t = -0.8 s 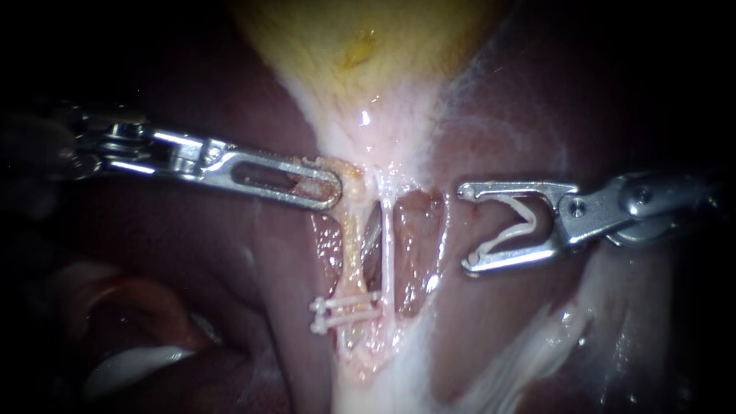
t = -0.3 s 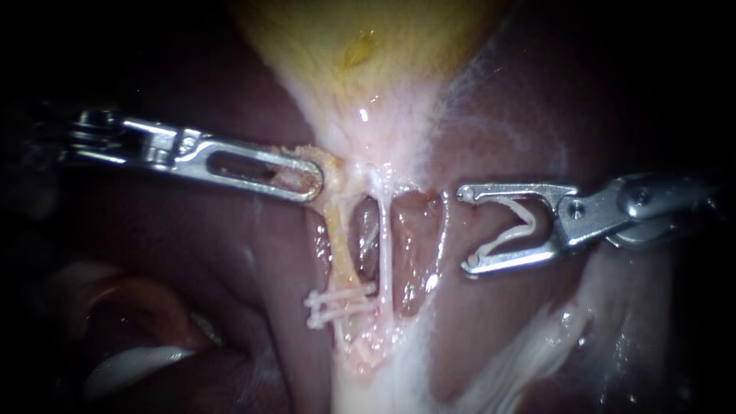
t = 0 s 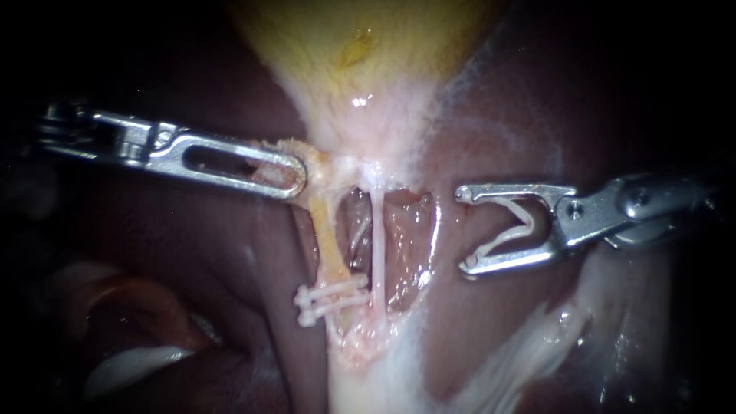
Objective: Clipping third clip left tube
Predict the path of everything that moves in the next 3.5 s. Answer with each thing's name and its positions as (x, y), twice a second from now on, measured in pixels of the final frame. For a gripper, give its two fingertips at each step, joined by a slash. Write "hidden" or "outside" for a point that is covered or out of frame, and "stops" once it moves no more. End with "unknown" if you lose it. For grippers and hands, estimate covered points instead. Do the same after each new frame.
white surgical clip: (501, 230) (473, 245) (427, 251) (381, 257) (335, 263) (331, 254) (327, 245) (324, 239)
right gripper: (457, 193)/(460, 271) (432, 208)/(435, 283) (388, 218)/(388, 290) (343, 228)/(341, 297) (298, 238)/(294, 304) (292, 235)/(289, 283) (286, 233)/(284, 262) (283, 231)/(281, 250)

